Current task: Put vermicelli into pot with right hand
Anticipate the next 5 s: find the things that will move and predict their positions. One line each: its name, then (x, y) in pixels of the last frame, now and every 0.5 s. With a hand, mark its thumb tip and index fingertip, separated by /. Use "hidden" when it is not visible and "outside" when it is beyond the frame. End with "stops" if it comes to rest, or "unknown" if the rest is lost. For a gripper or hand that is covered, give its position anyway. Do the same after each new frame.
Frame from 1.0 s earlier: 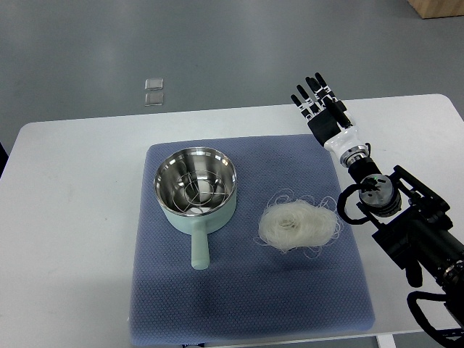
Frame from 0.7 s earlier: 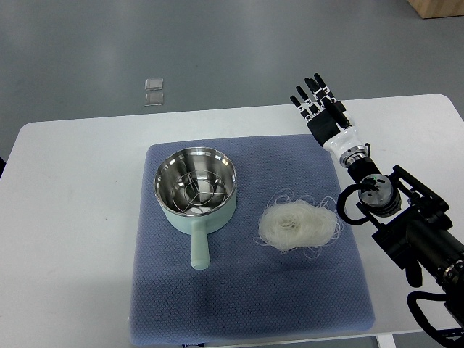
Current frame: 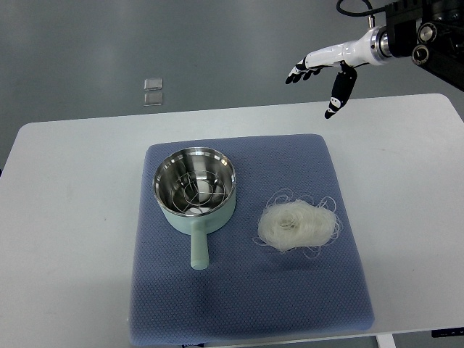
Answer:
white vermicelli bundle: (299, 225) (299, 225) (299, 225) (298, 226) (297, 228) (298, 223) (297, 181) (251, 129) (193, 162) (192, 183) (194, 191)
right robot hand: (327, 116)/(287, 82) (316, 134)/(266, 103) (323, 198)/(275, 169) (324, 229)/(278, 199) (319, 240)/(279, 210) (310, 233)/(282, 208) (306, 184)/(281, 164) (261, 131)/(233, 108) (196, 163)/(172, 144) (196, 183)/(170, 164) (206, 193)/(173, 174)

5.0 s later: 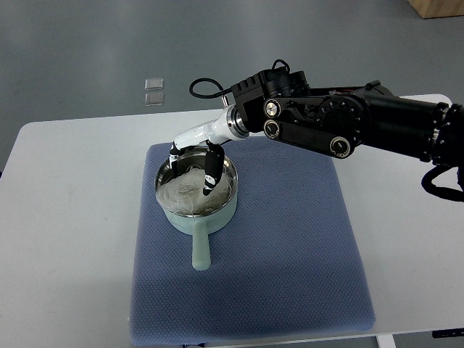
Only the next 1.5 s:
right robot hand: (206, 193)/(173, 174) (250, 152)/(218, 128) (294, 111)/(262, 82) (339, 70)/(307, 36)

